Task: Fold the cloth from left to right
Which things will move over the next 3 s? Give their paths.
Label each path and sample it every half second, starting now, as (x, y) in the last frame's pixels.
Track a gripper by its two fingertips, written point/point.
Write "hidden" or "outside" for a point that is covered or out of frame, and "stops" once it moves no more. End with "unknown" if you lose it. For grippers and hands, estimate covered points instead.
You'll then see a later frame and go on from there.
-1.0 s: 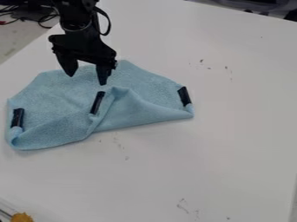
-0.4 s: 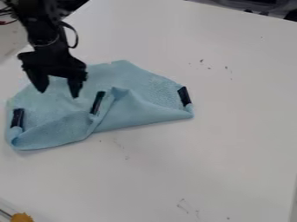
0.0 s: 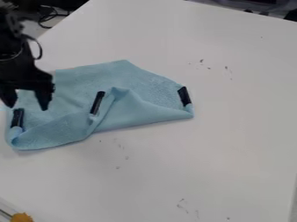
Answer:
light blue cloth: (94, 103) (94, 103) (95, 103) (100, 99) (116, 95) (131, 91) (140, 88)
black robot gripper: (11, 108)/(44, 110) (7, 126)/(35, 127) (18, 130)/(27, 130) (33, 103)/(40, 104) (78, 88)/(85, 90) (123, 74)/(130, 76) (150, 65)/(156, 67)

